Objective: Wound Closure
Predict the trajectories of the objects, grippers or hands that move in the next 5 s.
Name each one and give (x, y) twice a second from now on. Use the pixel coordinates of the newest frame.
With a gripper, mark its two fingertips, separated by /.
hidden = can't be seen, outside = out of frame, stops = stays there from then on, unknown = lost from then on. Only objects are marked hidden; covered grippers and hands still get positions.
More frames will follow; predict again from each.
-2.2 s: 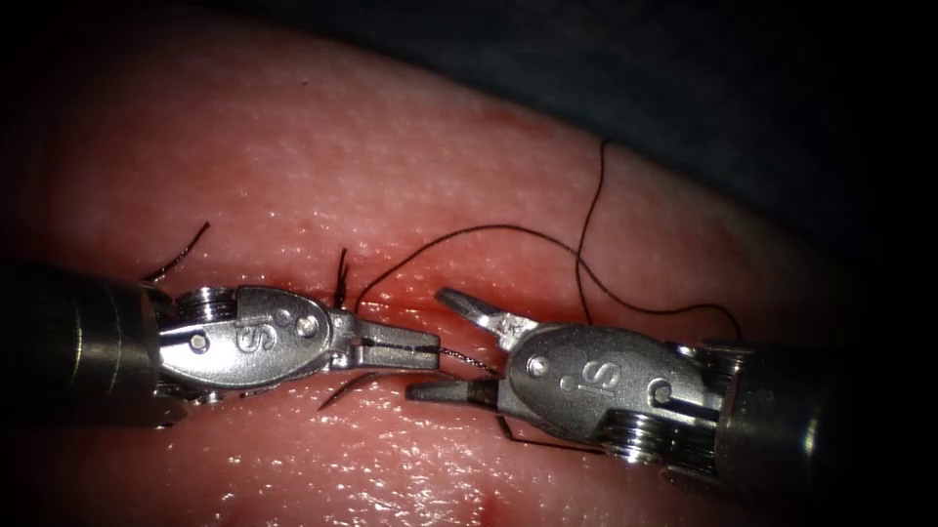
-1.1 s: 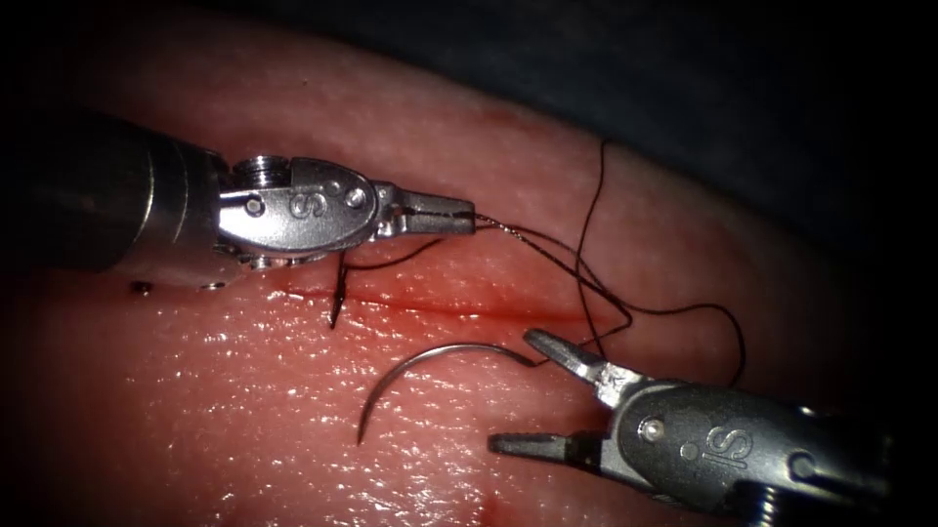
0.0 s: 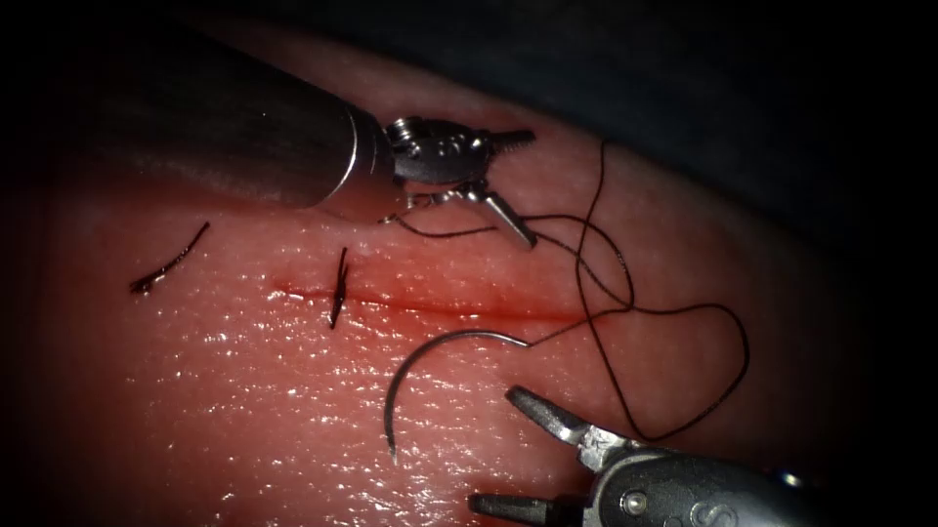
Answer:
curved metal suture needle: (437, 376) (433, 366) (428, 356) (425, 349) (425, 351) (425, 351) (425, 351) (425, 351) (425, 353) (426, 351) (431, 296)
black suture thread: (579, 281) (563, 274) (546, 266) (535, 260) (542, 259) (542, 259) (542, 259) (542, 259) (538, 262) (530, 270) (540, 256)
left gripper: (533, 136)/(531, 243) (484, 94)/(456, 209) (434, 52)/(381, 175) (374, 30)/(296, 163) (273, 85)/(173, 236) (318, 186)/(312, 321) (350, 254)/(390, 375) (376, 311)/(451, 416) (381, 325)/(450, 408) (402, 337)/(454, 409) (419, 289)/(454, 336)
right gripper: (510, 392)/(469, 502) (505, 398)/(465, 507) (501, 403)/(462, 512) (494, 407)/(456, 515) (481, 405)/(444, 515) (511, 404)/(475, 512) (516, 403)/(479, 512) (518, 404)/(481, 512) (514, 411)/(478, 518) (515, 410)/(479, 517) (523, 403)/(486, 509)

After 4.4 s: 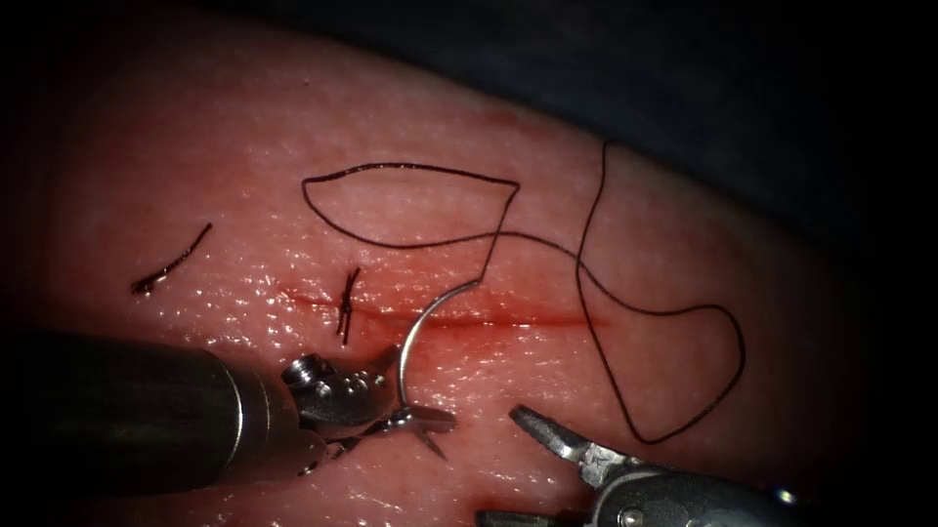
curved metal suture needle: (425, 362) (430, 307) (436, 253) (441, 161) hidden (457, 47) (442, 125) (417, 255) (414, 285) (417, 290) (422, 296)
black suture thread: (528, 272) (538, 259) (549, 245) (561, 227) (595, 232) (606, 239) (576, 235) (536, 237) (524, 234) (520, 230) (517, 227)
left gripper: (399, 347)/(454, 423) (416, 298)/(454, 351) (433, 250)/(454, 279) (450, 163)/(457, 173) outside (482, 38)/(487, 51) (468, 115)/(472, 127) (444, 244)/(448, 254) (443, 276)/(446, 285) (447, 284)/(450, 292) (453, 292)/(456, 299)
right gripper: (513, 411)/(478, 518) (521, 404)/(485, 510) (530, 397)/(491, 503) (538, 389)/(498, 494) (545, 388)/(503, 492) (552, 388)/(510, 492) (554, 385)/(512, 491) (552, 383)/(510, 491) (551, 333)/(508, 425) (551, 271)/(505, 343) (544, 220)/(496, 276)

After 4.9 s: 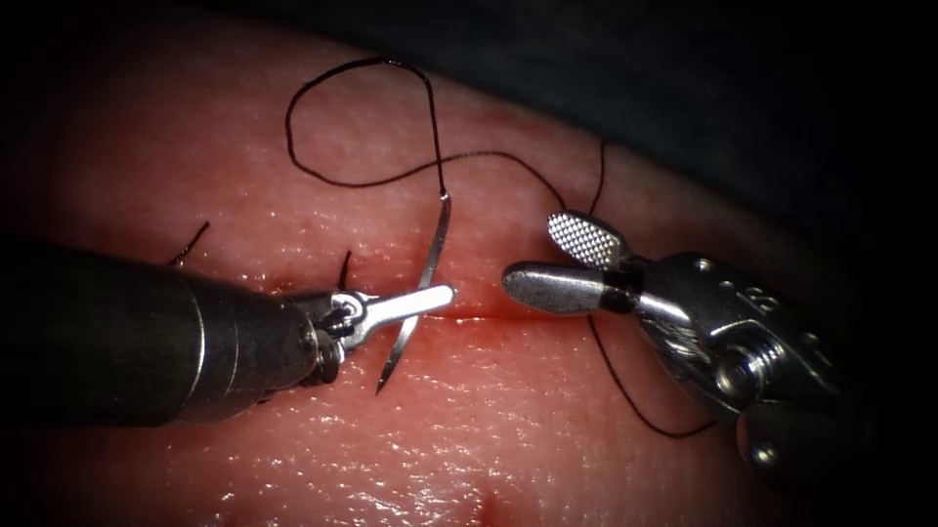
curved metal suture needle: (419, 294) (431, 302) (442, 310) (449, 316) (453, 320) (455, 324) (461, 328) (478, 331) (496, 337) (513, 341) (521, 343)
black suture thread: (516, 227) (522, 228) (528, 229) (532, 230) (535, 230) (536, 229) (536, 230) (538, 233) (540, 239) (542, 249) (547, 256)
left gripper: (450, 290)/(453, 297) (463, 298)/(466, 306) (476, 307)/(480, 315) (483, 313)/(487, 322) (486, 318)/(490, 326) (487, 322)/(492, 330) (474, 318)/(485, 350) (443, 301)/(470, 392) (423, 300)/(443, 433) (411, 336)/(416, 412) (408, 348)/(408, 370)
right gripper: (551, 221)/(503, 278) (516, 215)/(468, 270) (480, 209)/(434, 261) (459, 211)/(420, 258) (448, 219)/(418, 258) (439, 229)/(419, 260) (444, 239)/(428, 266) (463, 244)/(446, 271) (478, 249)/(463, 277) (492, 254)/(480, 282) (499, 249)/(487, 280)

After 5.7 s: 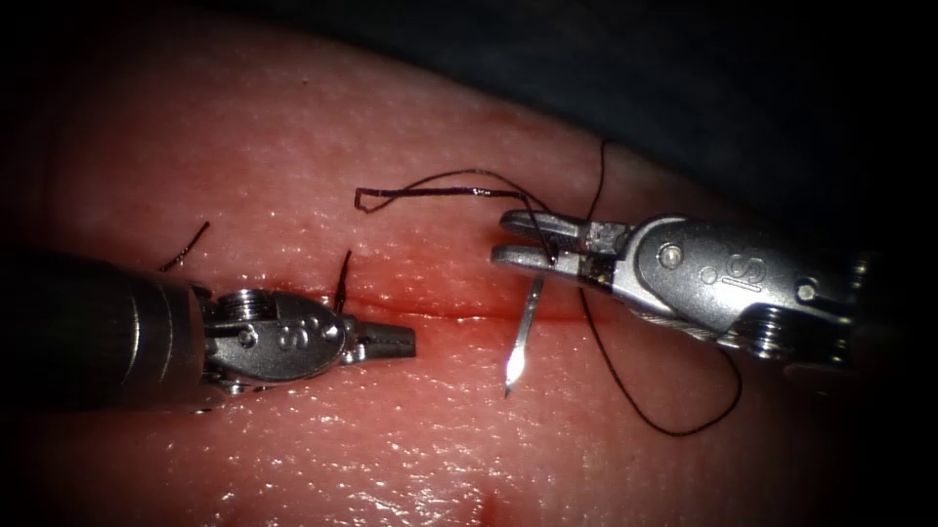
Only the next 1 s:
curved metal suture needle: (529, 322) (515, 311) (501, 300)
left gripper: (415, 337)/(415, 350) (404, 350)/(403, 363) (393, 362)/(392, 375)
right gripper: (501, 220)/(492, 255) (487, 206)/(478, 241) (473, 193)/(464, 228)

